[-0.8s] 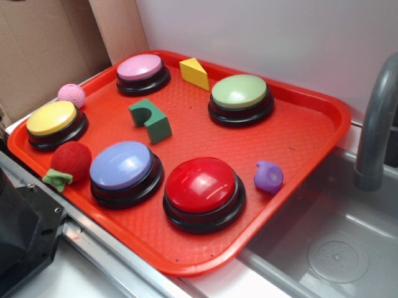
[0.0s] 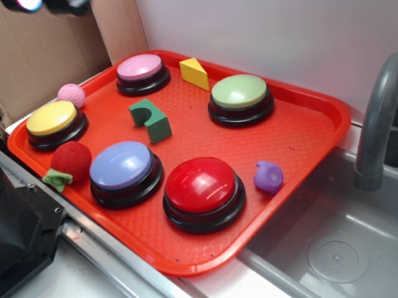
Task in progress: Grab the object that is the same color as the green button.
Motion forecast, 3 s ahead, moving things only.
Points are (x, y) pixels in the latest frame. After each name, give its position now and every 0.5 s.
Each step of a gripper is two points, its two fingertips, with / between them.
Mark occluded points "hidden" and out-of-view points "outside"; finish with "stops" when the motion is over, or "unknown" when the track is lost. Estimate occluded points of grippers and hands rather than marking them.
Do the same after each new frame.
green arch block: (150, 120) (150, 120) (150, 120) (150, 120) (142, 101) (131, 69) (121, 33)
robot's right gripper: (41, 16)/(80, 18) (115, 72)/(161, 76) (140, 118)/(184, 119) (145, 131)/(186, 132) (151, 130)/(178, 132) (143, 82)/(168, 89) (128, 29)/(152, 34)

